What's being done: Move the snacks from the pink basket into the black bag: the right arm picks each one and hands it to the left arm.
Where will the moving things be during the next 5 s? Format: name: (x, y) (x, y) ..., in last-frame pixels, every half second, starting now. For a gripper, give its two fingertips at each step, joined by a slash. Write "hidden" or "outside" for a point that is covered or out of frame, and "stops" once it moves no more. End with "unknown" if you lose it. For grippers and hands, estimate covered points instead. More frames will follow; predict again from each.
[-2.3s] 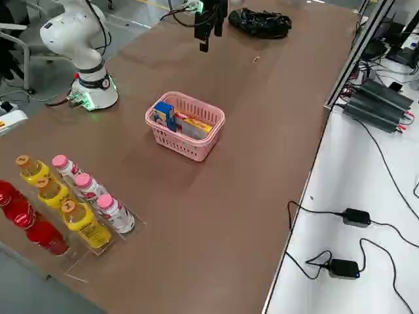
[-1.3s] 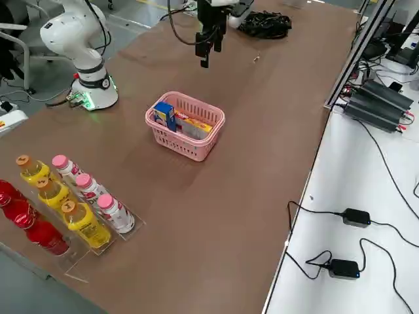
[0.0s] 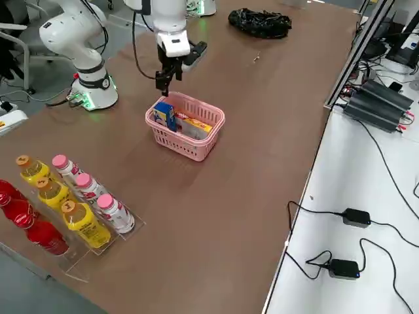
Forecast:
robot's right gripper: (166, 95)/(179, 80) (158, 106)/(170, 91) (150, 113)/(163, 98) (150, 112)/(164, 98) (158, 111)/(170, 97) (158, 113)/(171, 99) (159, 116)/(171, 102) (160, 118)/(172, 104) (161, 121)/(173, 107) (162, 121)/(173, 109) (165, 120)/(172, 112)

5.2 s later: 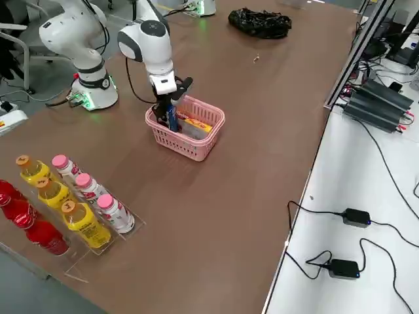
blue snack box: (167, 120) (167, 120) (168, 117) (168, 111) (169, 102) (170, 93) (185, 79) (205, 64) (229, 50) (246, 29) (256, 17)
robot's right gripper: (165, 120)/(171, 113) (166, 120)/(171, 113) (166, 117)/(170, 111) (166, 111)/(171, 104) (166, 103)/(171, 96) (169, 87)/(174, 80) (180, 75)/(184, 67) (205, 64)/(209, 56) (227, 52)/(231, 43) (242, 29)/(246, 20) (255, 11)/(259, 3)

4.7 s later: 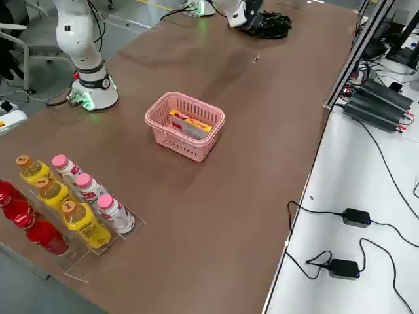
blue snack box: (253, 20) (259, 14) (264, 8) (268, 4) (268, 1) (268, 0) (268, 0) (269, 0) (272, 0) (276, 1) hidden
robot's left gripper: outside outside (288, 2)/outside (286, 1)/outside outside outside outside outside outside (278, 3)/outside outside
robot's right gripper: (247, 18)/(251, 10) (258, 9)/(263, 1) (262, 1)/outside outside outside outside outside outside outside outside (270, 22)/(281, 1)

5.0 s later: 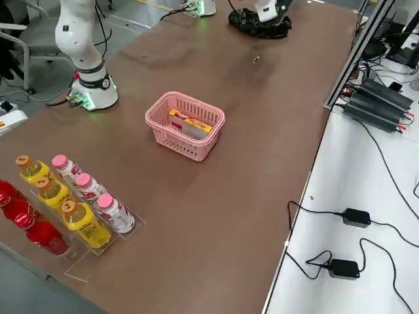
robot's left gripper: outside (273, 1)/outside (262, 14)/(259, 6) (264, 14)/(261, 6) (270, 13)/(264, 1) outside outside outside outside outside outside
robot's right gripper: (270, 22)/(281, 1) (259, 37)/(269, 17) (240, 59)/(248, 42) (217, 90)/(226, 73) (194, 104)/(203, 87) (187, 110)/(195, 94) (180, 116)/(189, 101) (183, 117)/(191, 103) (183, 121)/(190, 107) (184, 127)/(192, 114) (185, 130)/(193, 117)

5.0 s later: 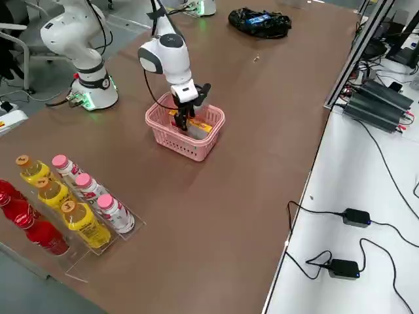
yellow and white snack box: (190, 127) (190, 127) (190, 127) (188, 128) (188, 129) (188, 129) (187, 128) (187, 127) (186, 119) (186, 110) (189, 99)
robot's right gripper: (185, 130)/(193, 117) (186, 132)/(193, 120) (187, 134)/(193, 122) (188, 134)/(193, 125) (189, 135)/(193, 127) (189, 133)/(192, 129) (190, 133)/(192, 129) (188, 131)/(190, 127) (186, 122)/(189, 118) (185, 113)/(188, 109) (187, 104)/(189, 100)

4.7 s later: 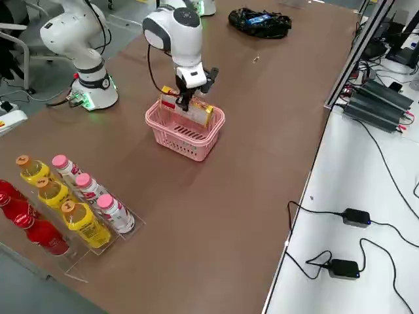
yellow and white snack box: (186, 107) (191, 94) (203, 76) (220, 53) (237, 31) (249, 17) (257, 10) (264, 4) stops
robot's right gripper: (186, 110)/(188, 105) (188, 100)/(190, 95) (204, 82)/(205, 77) (225, 50)/(225, 45) (238, 29)/(237, 25) (247, 21)/(246, 17) (256, 15)/(255, 12) (268, 1)/outside outside outside outside

